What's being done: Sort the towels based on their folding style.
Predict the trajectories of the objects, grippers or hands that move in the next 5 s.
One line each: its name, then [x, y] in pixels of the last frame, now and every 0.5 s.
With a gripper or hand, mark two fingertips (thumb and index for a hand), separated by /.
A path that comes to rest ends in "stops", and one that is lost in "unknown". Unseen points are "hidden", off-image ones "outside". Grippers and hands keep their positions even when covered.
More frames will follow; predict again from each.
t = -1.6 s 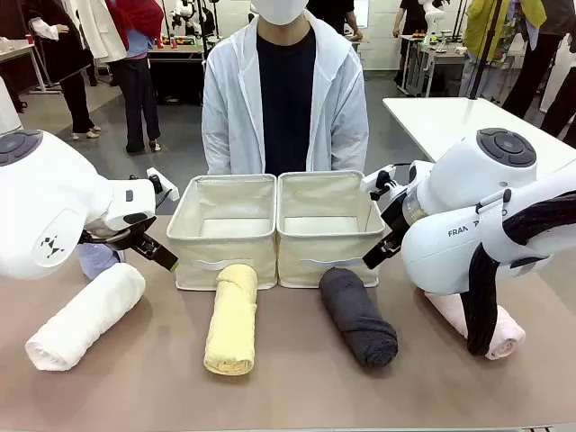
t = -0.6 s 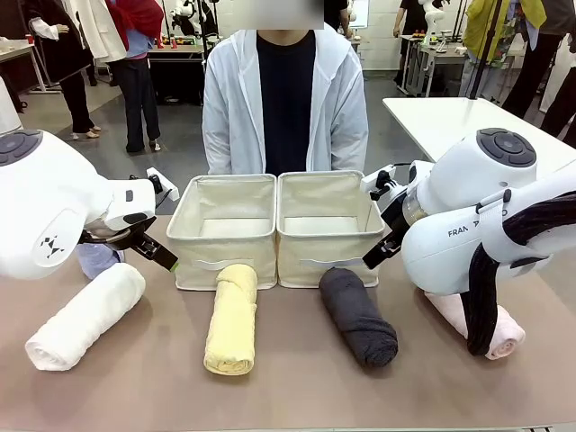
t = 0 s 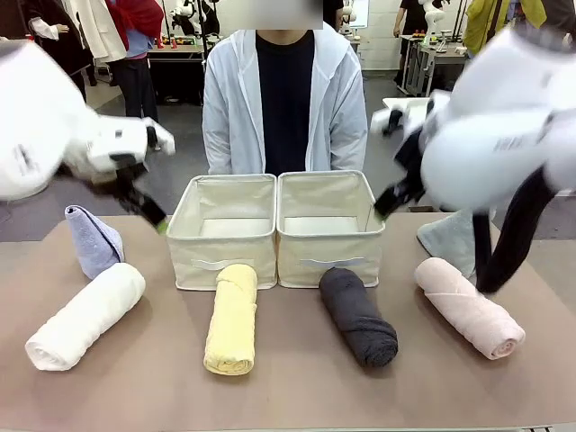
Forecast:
hand on the right: outside outside outside outside outside outside outside outside [332, 129]/[331, 138] [444, 278]/[490, 283] [445, 306]/[492, 298]
robot's left gripper: [165, 237]/[137, 217] [146, 134]/[115, 114] [147, 153]/[117, 133] [80, 122]/[73, 110] outside outside outside stops
robot's right gripper: [408, 206]/[376, 226] [437, 117]/[394, 136] [437, 124]/[395, 143] [507, 102]/[470, 114] [537, 123]/[522, 118] outside outside outside stops

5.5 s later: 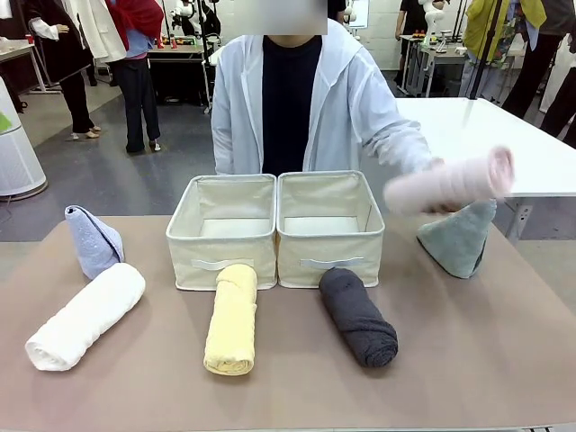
pink rolled towel: [449, 182] [339, 157] [320, 200] [321, 207] [321, 213] stops
blue triangle-folded towel: [95, 243] [95, 243] [95, 243] [95, 243] [95, 243] [95, 243] [95, 244] [95, 244] [64, 231] [27, 208] [32, 188]
hand on the right: [439, 162]/[455, 205] [341, 155]/[328, 170] [311, 193]/[306, 212] [306, 205]/[304, 220] [301, 221]/[309, 228] [300, 228]/[317, 229] outside outside outside outside outside
robot's left gripper: outside [56, 211]/[4, 195] [70, 217]/[17, 204] [78, 220]/[26, 211] [98, 219]/[48, 223] [99, 229]/[73, 232] [92, 230]/[71, 232] [85, 233]/[77, 233] [70, 227]/[61, 227] outside outside

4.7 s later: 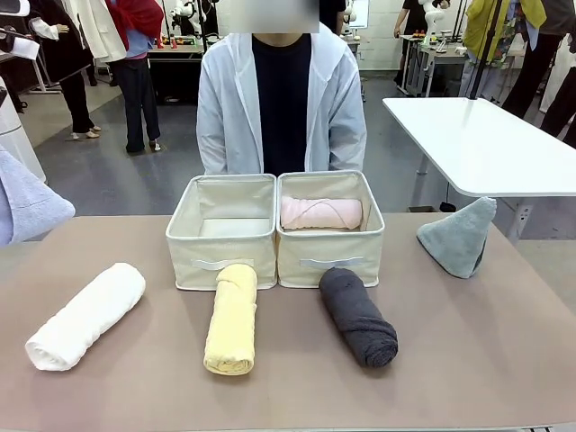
dark gray rolled towel: [358, 317] [358, 317] [358, 317] [355, 311] [344, 278] [333, 245] [324, 219] [323, 223] stops
blue triangle-folded towel: [16, 198] [42, 181] [68, 175] [83, 183] [58, 184] [33, 185] [23, 184] [73, 170] [124, 157] [187, 167] [206, 187]
hand on the right: outside outside [334, 221]/[348, 236] [332, 314]/[385, 316] [323, 284]/[362, 287] [313, 254]/[339, 258] [306, 224]/[320, 230] [305, 196]/[315, 206] [303, 168]/[311, 182] outside outside
robot's left gripper: outside outside [25, 129]/[17, 126] [54, 146]/[47, 143] [80, 137]/[74, 134] [48, 127]/[44, 124] outside outside [79, 123]/[75, 118] [162, 138]/[161, 133] [180, 155]/[180, 151]

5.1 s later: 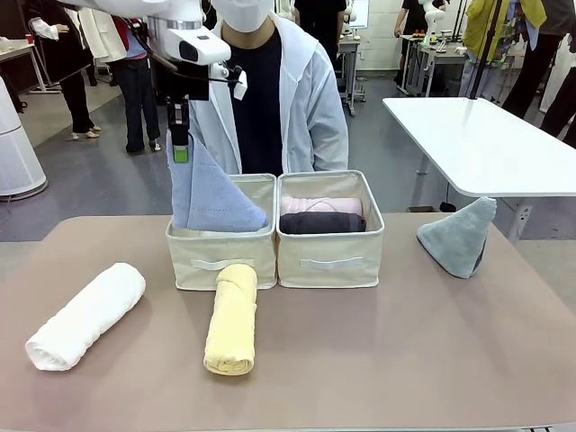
white rolled towel: [85, 317] [85, 317] [85, 317] [85, 317] [85, 317] [85, 317] [85, 317] [85, 312] [83, 288] [114, 183] [213, 113]
blue triangle-folded towel: [209, 192] [208, 214] [206, 229] [204, 236] stops
hand on the left: outside outside outside outside outside outside [213, 155]/[209, 168] [110, 251]/[82, 261] [109, 259]/[71, 265] [136, 181]/[102, 189] [216, 116]/[213, 130]
robot's left gripper: [182, 161]/[182, 157] [184, 182]/[184, 178] [186, 211]/[187, 205] [185, 215]/[188, 203] [183, 213]/[187, 194] [131, 174]/[136, 156] [34, 150]/[39, 135] outside outside stops

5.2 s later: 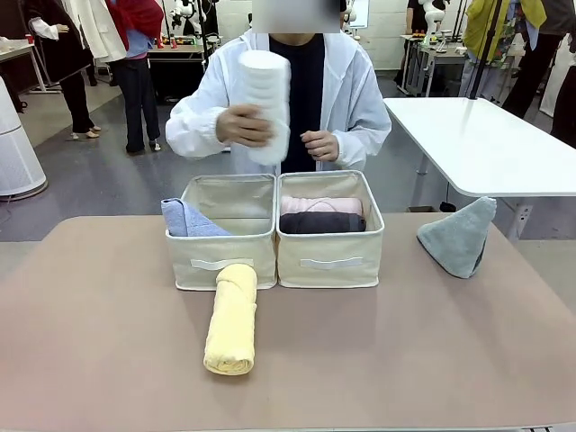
white rolled towel: [265, 108] [329, 198] [325, 223] [324, 239] stops
gray-green triangle-folded towel: [459, 239] [459, 239] [459, 239] [459, 239] [459, 239] [459, 239] [459, 239] [459, 239] [459, 239] [460, 239] [473, 218]
hand on the left: [257, 109]/[271, 125] [322, 180]/[337, 206] [326, 219]/[330, 232] [330, 224]/[327, 240] [345, 227]/[330, 240] [348, 228]/[331, 239] [314, 201]/[303, 212] [229, 134]/[232, 144] [227, 134]/[230, 142] [230, 131]/[232, 140] [238, 156]/[232, 168]
hand on the right: [303, 135]/[301, 139] [320, 216]/[333, 230] [318, 208]/[328, 222] [318, 212]/[329, 225] [303, 181]/[310, 193] [290, 156]/[290, 164] [282, 150]/[279, 153] outside outside outside outside
robot's left gripper: outside outside/[8, 132] [18, 168]/[25, 146] stops
robot's right gripper: outside outside [534, 152]/[507, 157] [524, 165]/[495, 174] [529, 162]/[499, 170] [506, 181]/[471, 188] [505, 201]/[468, 207] [500, 215]/[464, 220] [479, 223]/[468, 224] [480, 226]/[471, 227] [493, 206]/[484, 208]

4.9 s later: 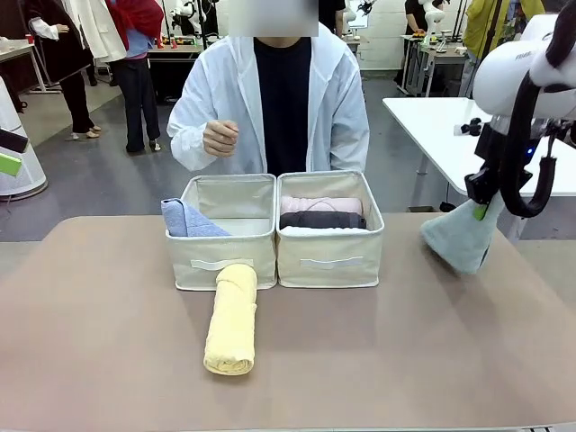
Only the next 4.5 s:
yellow rolled towel: [231, 320] [231, 320] [234, 300] [255, 253] [299, 210] [326, 195] [329, 222] hidden hidden hidden
gray-green triangle-folded towel: [464, 232] [512, 162] [523, 150] [528, 161] [556, 188] [570, 204] [565, 205] [557, 199] [509, 169] [493, 162]
hand on the left: [236, 127]/[237, 136] [247, 275]/[211, 297] [260, 295]/[206, 323] [279, 245]/[231, 265] [310, 200]/[294, 213] [329, 185]/[332, 193] [330, 212]/[330, 222] [334, 233]/[327, 246] [342, 205]/[337, 225] outside
hand on the right: outside outside outside outside outside [327, 223]/[338, 227] [320, 220]/[334, 228] [321, 223]/[337, 234] [294, 157]/[301, 168] outside
robot's right gripper: [486, 217]/[478, 218] [549, 134]/[538, 137] [574, 121]/[564, 124] [526, 113]/[518, 116] [573, 128]/[565, 133] outside outside outside [558, 122]/[552, 125] [535, 123]/[530, 127]

